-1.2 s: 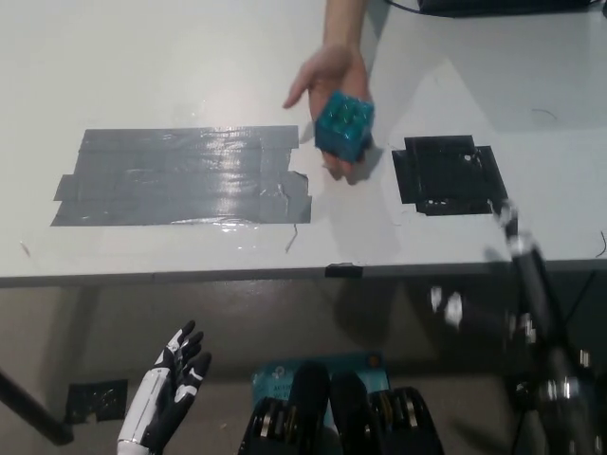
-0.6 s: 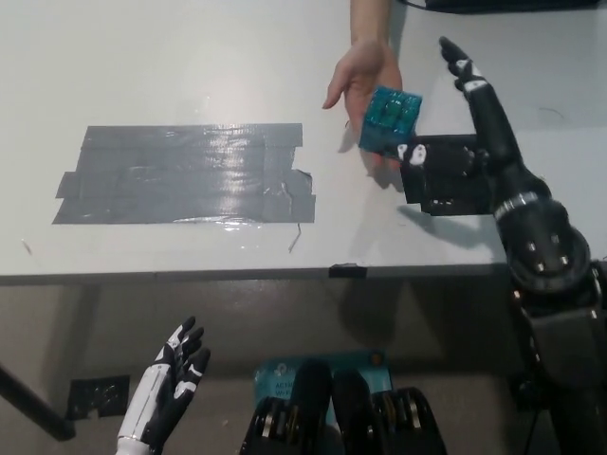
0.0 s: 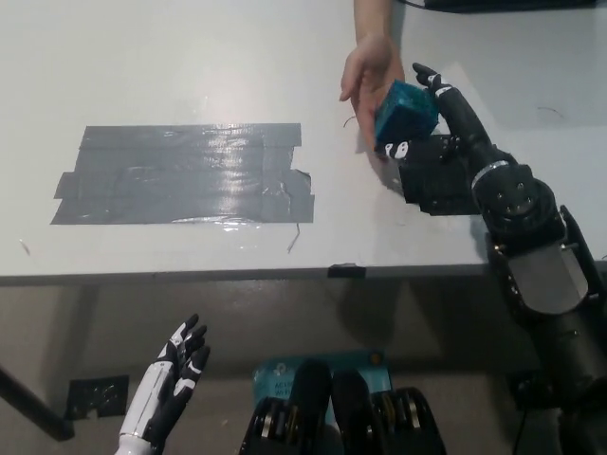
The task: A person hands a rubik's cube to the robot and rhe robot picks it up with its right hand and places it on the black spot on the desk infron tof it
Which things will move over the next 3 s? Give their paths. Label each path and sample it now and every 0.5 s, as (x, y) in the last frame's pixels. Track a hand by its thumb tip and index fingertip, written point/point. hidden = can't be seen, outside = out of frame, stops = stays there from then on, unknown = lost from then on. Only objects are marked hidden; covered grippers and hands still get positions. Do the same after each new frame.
teal Rubik's cube: (406, 116) (420, 77) (457, 71) (505, 133) (486, 170) (481, 178) (481, 178)
left robot hand: (207, 347)/(195, 315) (209, 344)/(197, 313) (210, 339)/(198, 306) (209, 335)/(196, 301) (209, 331)/(197, 298) (211, 328)/(199, 294) (215, 325)/(202, 291)
right robot hand: (381, 150)/(414, 64) (391, 95)/(420, 43) (422, 87)/(466, 34) (479, 151)/(522, 92) (459, 160)/(496, 65) (451, 236)/(494, 119) (448, 344)/(504, 212)
human hand: (342, 100)/(374, 155) (351, 66)/(376, 121) (348, 30)/(371, 48) outside outside outside outside

